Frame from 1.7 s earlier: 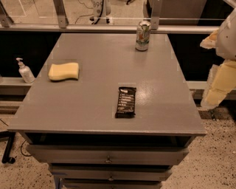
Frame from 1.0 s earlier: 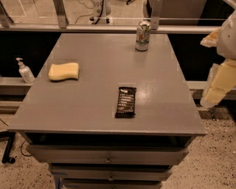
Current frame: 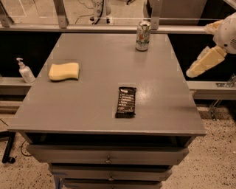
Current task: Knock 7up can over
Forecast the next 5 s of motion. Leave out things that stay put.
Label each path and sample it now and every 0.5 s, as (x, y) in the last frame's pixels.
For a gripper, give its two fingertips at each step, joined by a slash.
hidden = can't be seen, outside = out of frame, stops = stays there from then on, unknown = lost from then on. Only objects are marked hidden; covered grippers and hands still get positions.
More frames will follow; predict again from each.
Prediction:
silver 7up can: (143, 36) (143, 36) (143, 36) (143, 36) (143, 36) (143, 36) (143, 36) (144, 36) (146, 35) (149, 35) (153, 32)
robot gripper with yellow fingers: (188, 75)/(205, 29) (173, 61)/(197, 24) (169, 56)/(196, 21) (162, 53)/(190, 22) (154, 50)/(181, 24) (145, 47)/(170, 25) (135, 44)/(160, 27) (134, 43)/(155, 27) (139, 40)/(150, 30) (143, 38)/(148, 31) (147, 35)/(152, 28)

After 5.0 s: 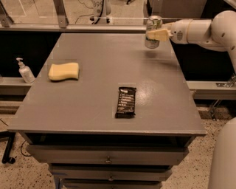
silver 7up can: (153, 32) (159, 29) (159, 33) (157, 41) (155, 50) (152, 56) (149, 62) (145, 64) (139, 68) (133, 69) (130, 65)
robot gripper with yellow fingers: (147, 35)/(152, 28) (154, 33)/(156, 25) (158, 40)/(155, 28) (159, 49)/(153, 36) (159, 59)/(148, 44) (158, 64)/(145, 49) (156, 69)/(141, 55) (152, 73)/(138, 57) (152, 78)/(135, 48) (155, 81)/(133, 37) (159, 78)/(131, 38)

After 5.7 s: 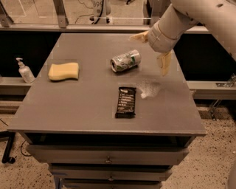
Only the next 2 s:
silver 7up can: (125, 61) (122, 57) (118, 54) (114, 50) (108, 45)
robot gripper with yellow fingers: (164, 75)/(129, 38) (166, 73)/(130, 39) (168, 72)/(135, 35) (167, 70)/(142, 30) (161, 70)/(148, 25)

